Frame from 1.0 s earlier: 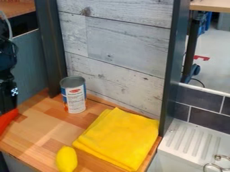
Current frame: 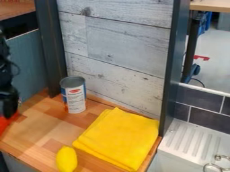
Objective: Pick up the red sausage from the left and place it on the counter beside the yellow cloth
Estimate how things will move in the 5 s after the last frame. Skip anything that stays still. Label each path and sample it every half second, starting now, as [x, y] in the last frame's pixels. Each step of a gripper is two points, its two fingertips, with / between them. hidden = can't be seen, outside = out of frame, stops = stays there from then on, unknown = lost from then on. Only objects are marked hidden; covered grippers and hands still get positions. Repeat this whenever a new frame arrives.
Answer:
red sausage: [5, 122] [5, 122] [5, 122] [4, 118] [2, 114] [1, 110] [16, 104] [34, 100] [47, 110] [59, 119] [63, 124]
black robot gripper: [8, 118]/[0, 111] [3, 120]/[0, 112] [5, 127]/[0, 119] [3, 126]/[0, 118] [2, 126]/[0, 118] [0, 125]/[0, 117] [13, 120]/[5, 112] [29, 116]/[14, 109] [42, 124]/[27, 117] [54, 131]/[41, 125] [59, 132]/[45, 125]

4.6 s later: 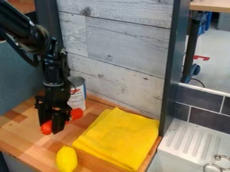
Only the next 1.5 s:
red sausage: [61, 121] [63, 124] [65, 127] [67, 130]
black robot gripper: [57, 133]/[44, 126] [60, 132]/[45, 125] [63, 130]/[46, 124] [66, 129]/[47, 123]

